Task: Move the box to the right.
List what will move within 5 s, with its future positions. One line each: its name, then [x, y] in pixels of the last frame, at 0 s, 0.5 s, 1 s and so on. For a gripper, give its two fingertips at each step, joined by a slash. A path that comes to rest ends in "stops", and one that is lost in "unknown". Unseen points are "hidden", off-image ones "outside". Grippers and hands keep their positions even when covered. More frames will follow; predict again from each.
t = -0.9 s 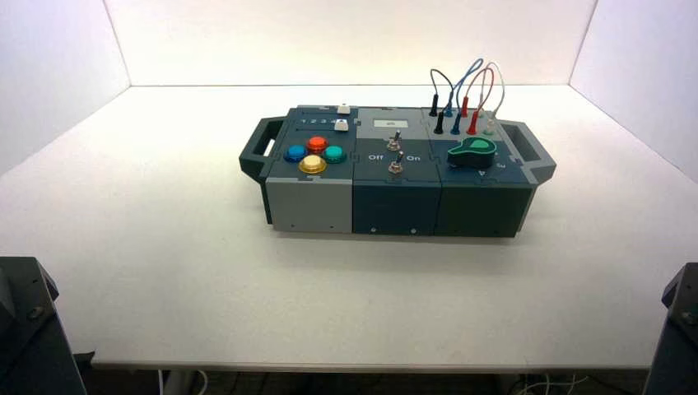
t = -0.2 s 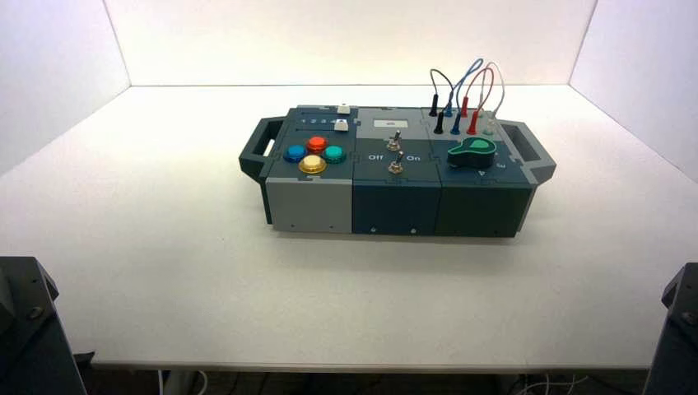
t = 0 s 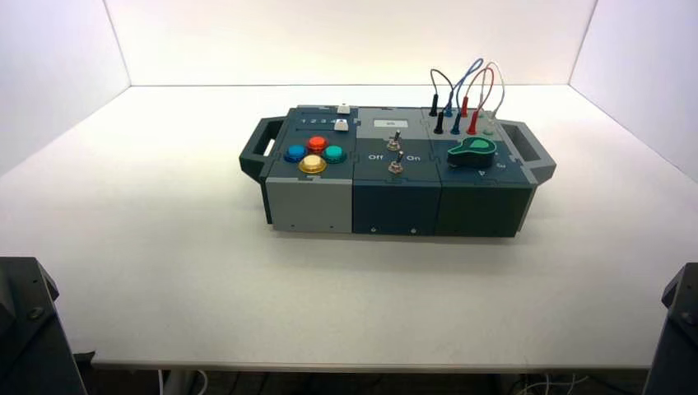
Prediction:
grey control box with buttons and wires: [397, 169] [397, 169] [397, 169] [397, 169] [397, 169] [398, 169] [411, 170] [442, 171] [471, 173] [494, 175] [517, 176]
robot's left gripper: outside [193, 38]/[193, 38] [206, 81]/[206, 81] [211, 112]/[211, 112] [230, 126]/[230, 126] [250, 145]/[250, 145] [258, 143]/[258, 143] [298, 145]/[298, 145] [328, 142]/[328, 142] [358, 142]/[358, 142] [374, 142]/[374, 142]
robot's right gripper: outside outside [597, 28]/[597, 28] [614, 44]/[614, 44] [587, 84]/[587, 84] [585, 76]/[585, 76] [595, 61]/[595, 61] [598, 51]/[598, 51] [597, 47]/[597, 47] [598, 47]/[598, 47] [601, 41]/[601, 41]

